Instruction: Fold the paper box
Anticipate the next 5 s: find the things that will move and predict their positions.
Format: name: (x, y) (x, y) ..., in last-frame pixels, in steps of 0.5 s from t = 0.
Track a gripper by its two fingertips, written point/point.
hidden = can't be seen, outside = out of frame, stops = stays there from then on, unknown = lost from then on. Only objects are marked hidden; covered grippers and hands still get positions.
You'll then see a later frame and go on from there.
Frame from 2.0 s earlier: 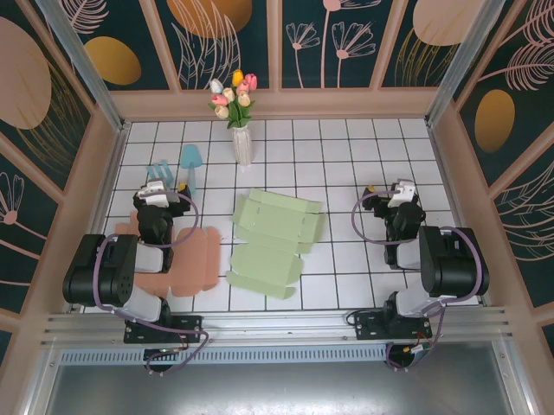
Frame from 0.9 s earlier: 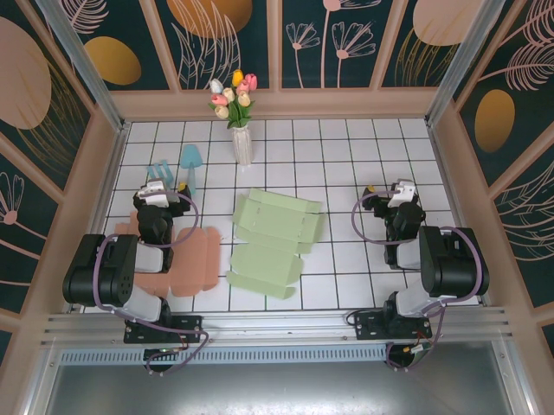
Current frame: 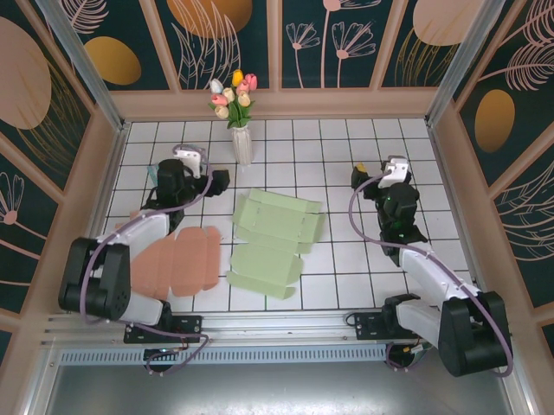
green paper box: (273, 241) (271, 241) (266, 240) (272, 222) (268, 216) (267, 217) (267, 218) (266, 219) (266, 220) (266, 216) (278, 213)
robot's left gripper: (202, 169)/(225, 172) (233, 198)/(247, 203) (244, 198)/(244, 198) (233, 183)/(234, 183) (219, 188)/(220, 188) (220, 189)/(220, 189) (220, 189)/(220, 190) (220, 190)/(220, 190) (219, 190)/(220, 190) (217, 190)/(221, 191) (220, 182)/(223, 183)
robot's right gripper: (362, 165)/(392, 166) (358, 170)/(388, 172) (353, 169)/(382, 169) (307, 137)/(322, 119) (287, 177)/(289, 160) (285, 177)/(285, 165) (284, 178)/(284, 172) (285, 179)/(285, 175) (285, 180)/(284, 175) (285, 179)/(285, 178) (301, 184)/(301, 184)

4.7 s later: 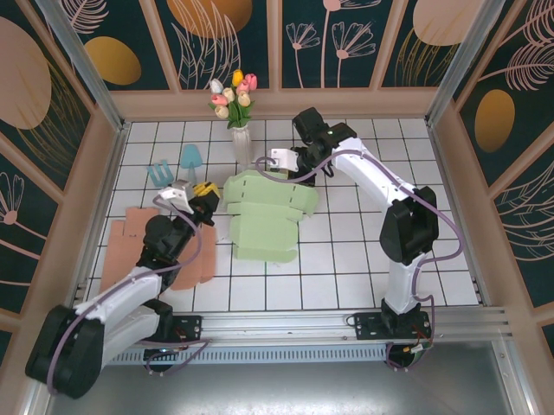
green paper box: (267, 213) (285, 213) (303, 213) (301, 220) (295, 216) (298, 221) (299, 221) (299, 221) (301, 224) (304, 227) (299, 223)
robot's left gripper: (211, 184)/(215, 185) (247, 191)/(248, 192) (277, 194)/(278, 194) (270, 181)/(271, 181) (286, 183)/(287, 184) (258, 194)/(258, 194) (258, 201)/(258, 201) (274, 203)/(274, 202) (258, 200)/(258, 200) (238, 206)/(238, 207) (242, 209)/(244, 210)
robot's right gripper: (289, 178)/(289, 178) (319, 192)/(319, 192) (332, 185)/(333, 185) (327, 196)/(327, 196) (321, 192)/(321, 192) (324, 197)/(324, 197) (324, 198)/(324, 198) (322, 198)/(322, 198) (326, 197)/(326, 196) (319, 198)/(319, 197) (311, 191)/(311, 190)

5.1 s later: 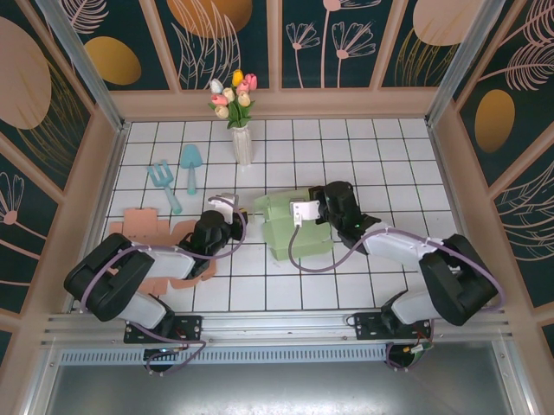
green paper box: (298, 223) (298, 221) (299, 219) (299, 216) (299, 216) (299, 217) (299, 217) (299, 217) (293, 217) stops
robot's left gripper: (242, 210)/(245, 211) (243, 210)/(248, 211) (243, 203)/(248, 204) (247, 203)/(254, 205) (256, 202)/(263, 205) (263, 204)/(268, 206) (265, 199)/(275, 203) (262, 194)/(273, 198) (260, 192)/(262, 193) (257, 193)/(266, 194) (259, 193)/(261, 193)

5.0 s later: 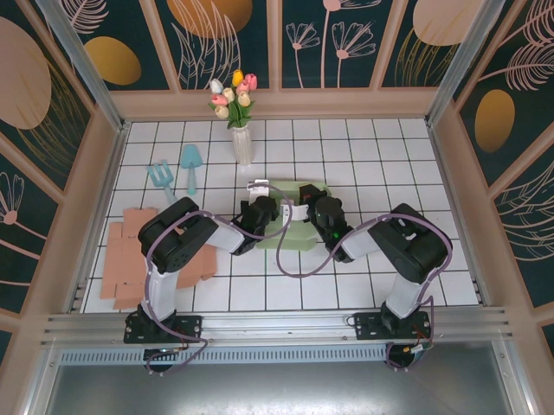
green paper box: (289, 215) (291, 216) (291, 215) (290, 215) (287, 215) (281, 217) stops
robot's left gripper: (259, 193)/(261, 193) (249, 196)/(262, 198) (248, 198)/(261, 200) (254, 189)/(263, 190) (258, 189)/(259, 189) (251, 192)/(253, 192) (247, 197)/(249, 197) stops
robot's right gripper: (302, 186)/(303, 186) (302, 185)/(302, 185) (302, 185)/(302, 184) (302, 185)/(302, 185) (299, 189)/(300, 183) (301, 185)/(310, 176) (294, 179)/(308, 178) (291, 187)/(305, 187) (284, 187)/(295, 188) (284, 187)/(294, 188) (301, 192)/(314, 193)

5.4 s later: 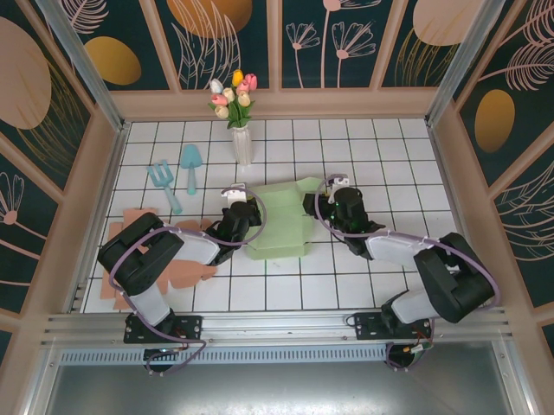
green paper box: (279, 220) (279, 220) (278, 220) (278, 220) (275, 222) (269, 231) (267, 239) (267, 240) (267, 238) (266, 235) (269, 230)
robot's left gripper: (250, 199)/(251, 199) (250, 199)/(252, 199) (251, 199)/(253, 199) (250, 198)/(252, 198) (249, 198)/(251, 198) (243, 206)/(245, 206) stops
robot's right gripper: (308, 195)/(322, 196) (301, 205)/(314, 205) (293, 204)/(305, 204) (288, 205)/(299, 204) (298, 205)/(312, 202) (318, 198)/(335, 191) (312, 218)/(326, 207) (302, 222)/(313, 212) (295, 223)/(304, 215) (284, 219)/(293, 213) (290, 206)/(295, 204)

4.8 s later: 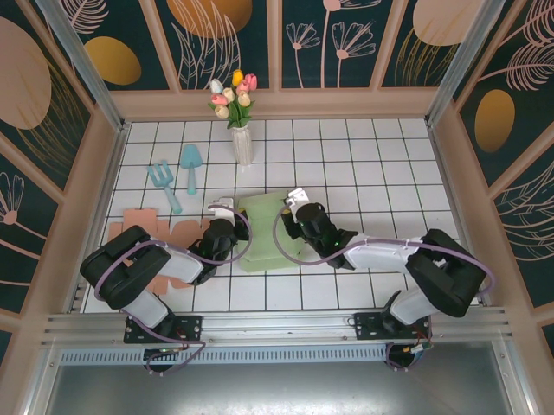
green paper box: (267, 232) (272, 227) (274, 225) (274, 225) (277, 224) (271, 227) (274, 227) (279, 229) (282, 226) (279, 223) (270, 220)
robot's left gripper: (242, 210)/(244, 210) (243, 208)/(244, 208) (244, 207)/(245, 206) (244, 208)/(246, 207) (247, 206)/(249, 206) (240, 209)/(242, 209) (246, 203)/(248, 202) (254, 201)/(256, 202) (258, 198)/(260, 199) (267, 183)/(269, 183) (272, 167)/(273, 168)
robot's right gripper: (286, 210)/(293, 206) (292, 201)/(296, 199) (296, 192)/(301, 191) (291, 194)/(298, 191) (302, 192)/(306, 191) (287, 199)/(302, 194) (292, 198)/(310, 193) (300, 195)/(318, 192) (305, 200)/(323, 197) (327, 172)/(348, 171) (367, 192)/(388, 194)

